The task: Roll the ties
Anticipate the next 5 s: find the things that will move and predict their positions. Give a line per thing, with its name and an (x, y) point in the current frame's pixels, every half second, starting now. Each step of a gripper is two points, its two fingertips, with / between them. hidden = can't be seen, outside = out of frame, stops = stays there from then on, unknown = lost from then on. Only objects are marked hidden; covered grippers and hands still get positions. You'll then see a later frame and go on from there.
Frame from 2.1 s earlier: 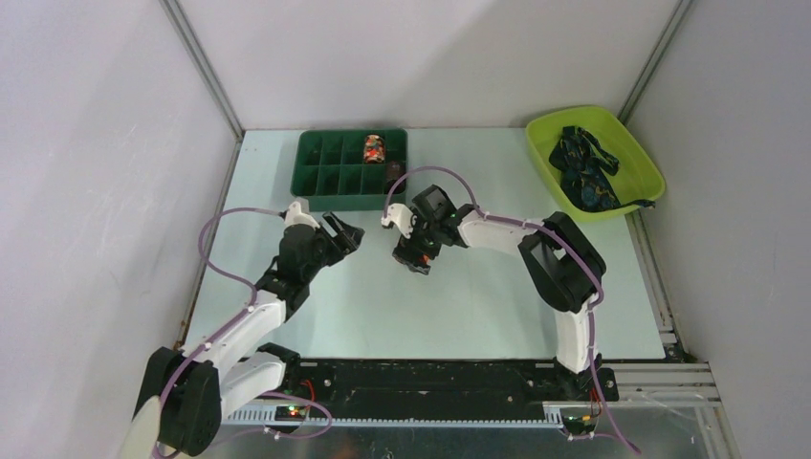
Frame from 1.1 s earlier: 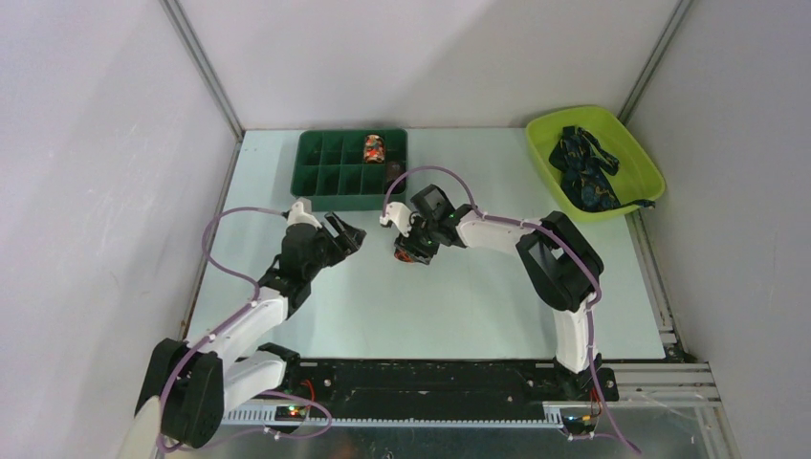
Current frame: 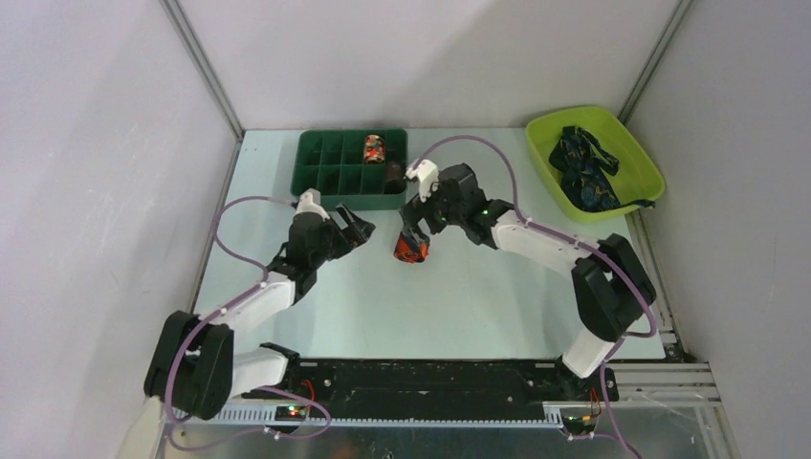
robot's left gripper: (349, 239)/(371, 226) (374, 237)/(396, 227) (383, 243)/(404, 235) (391, 246)/(411, 239) (393, 249)/(413, 242) (396, 245)/(415, 239) (396, 245)/(414, 239) (397, 245)/(414, 239) (393, 245)/(412, 239) (378, 231)/(399, 225) (384, 234)/(406, 232)
robot's right gripper: (405, 230)/(427, 208) (424, 237)/(433, 237) (419, 244)/(427, 246) (420, 248)/(428, 249) (424, 248)/(430, 250) (421, 247)/(434, 250) (424, 246)/(438, 251) (419, 240)/(436, 246) (423, 240)/(438, 246) (440, 239)/(445, 242) (435, 246)/(437, 247)

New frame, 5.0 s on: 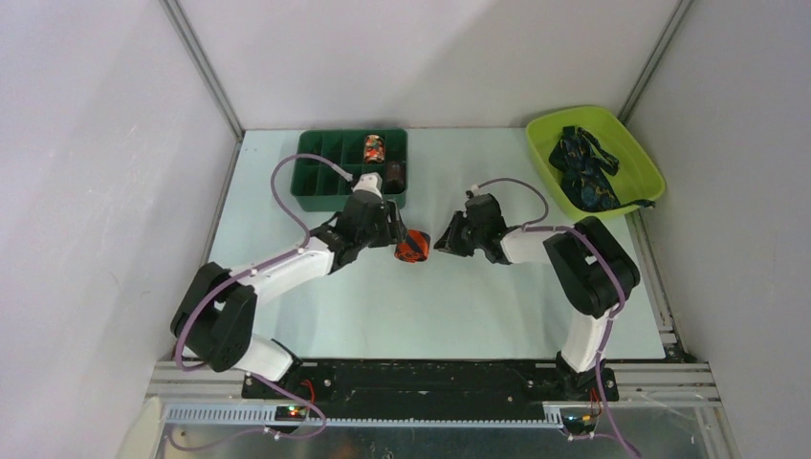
orange and navy striped tie: (412, 246) (411, 246) (407, 247) (404, 247) (400, 247) (399, 247) (397, 247) (396, 247) (393, 244) (391, 240) (389, 236)
robot's left gripper: (383, 233)/(405, 230) (389, 239)/(409, 238) (389, 237)/(415, 238) (394, 240)/(420, 243) (390, 242)/(416, 244) (384, 243)/(410, 246) (383, 242)/(409, 246) (379, 244)/(406, 248) (382, 248)/(403, 251) (383, 247)/(399, 249) (379, 235)/(394, 237)
robot's right gripper: (436, 246)/(438, 247) (428, 250)/(429, 250) (423, 248)/(424, 249) (420, 247)/(421, 247) (416, 246)/(417, 247) (415, 247)/(416, 247) (415, 247)/(416, 248) (417, 248)/(418, 248) (429, 237)/(430, 238) (431, 237)/(433, 238) (433, 233)/(438, 235)

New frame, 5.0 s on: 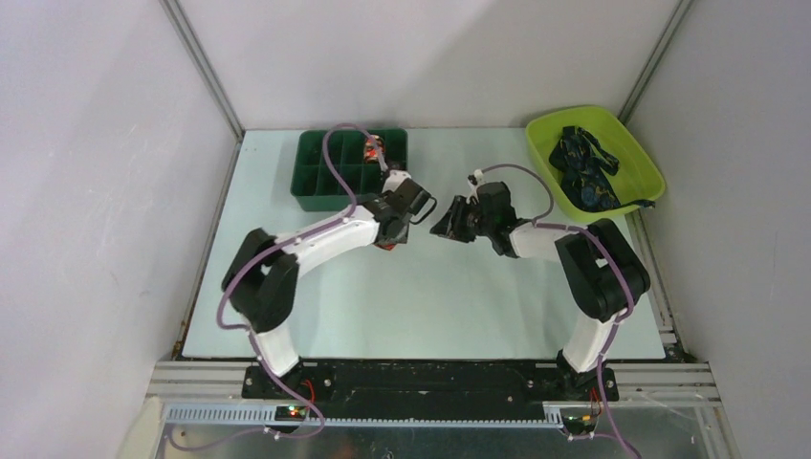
orange and navy striped tie: (389, 236) hidden hidden hidden hidden hidden hidden (383, 208) (410, 228) (408, 235) (405, 238)
green compartment tray: (350, 169) (350, 169) (350, 169) (350, 169) (350, 169) (350, 172) (376, 199) (393, 225) stops
orange floral rolled tie: (374, 148) (374, 148) (374, 148) (373, 148) (373, 148) (371, 152) (396, 176) (416, 203) stops
dark brown rolled tie: (394, 176) (394, 176) (394, 176) (393, 176) (393, 176) (394, 180) (420, 209) (441, 236) stops
robot's left gripper: (378, 233)/(393, 234) (330, 217)/(347, 214) (319, 223)/(336, 220) (317, 223)/(334, 219) (315, 222)/(332, 219) (314, 222)/(331, 218) (326, 216)/(343, 213) (375, 208)/(390, 206) (404, 229)/(417, 227) (398, 235)/(411, 234) (390, 239)/(404, 238)
robot's right gripper: (431, 230)/(437, 232) (399, 184)/(414, 188) (397, 181)/(410, 184) (401, 170)/(408, 172) (403, 172)/(407, 172) (407, 173)/(407, 173) (432, 200)/(432, 200) (456, 233)/(456, 233) stops

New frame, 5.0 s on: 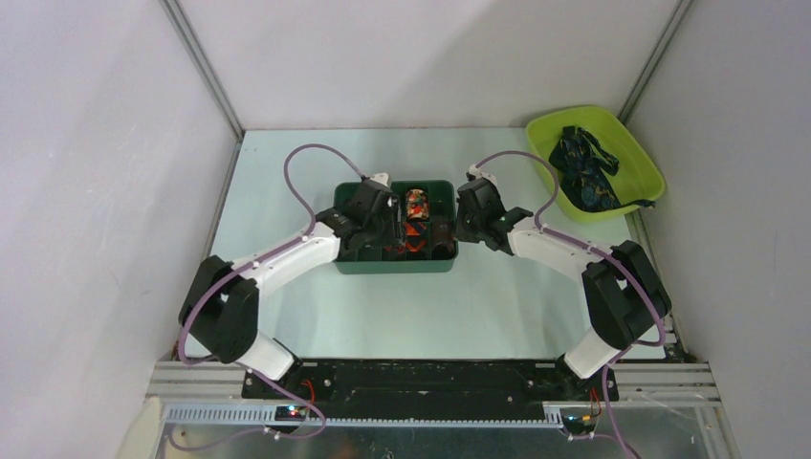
orange and navy striped tie: (405, 238) (401, 239) (396, 241) (393, 244) stops
robot's left gripper: (390, 239)/(404, 238) (387, 238)/(402, 237) (386, 242)/(401, 242) (387, 242)/(401, 242) (385, 241)/(399, 242) (378, 239)/(401, 241) (377, 234)/(401, 236) (370, 233)/(404, 234) (374, 223)/(396, 224) (380, 225)/(393, 226) (384, 232)/(393, 233)

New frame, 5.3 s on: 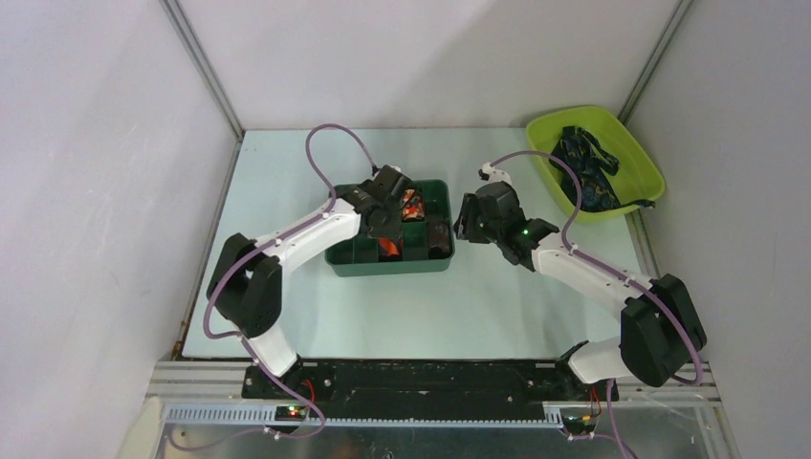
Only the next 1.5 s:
robot's left gripper: (385, 234)/(394, 235) (385, 234)/(394, 235) (334, 209)/(370, 203) (303, 244)/(339, 232)
robot's right gripper: (455, 227)/(468, 228) (458, 226)/(471, 227) (478, 211)/(508, 217) (490, 229)/(523, 237)

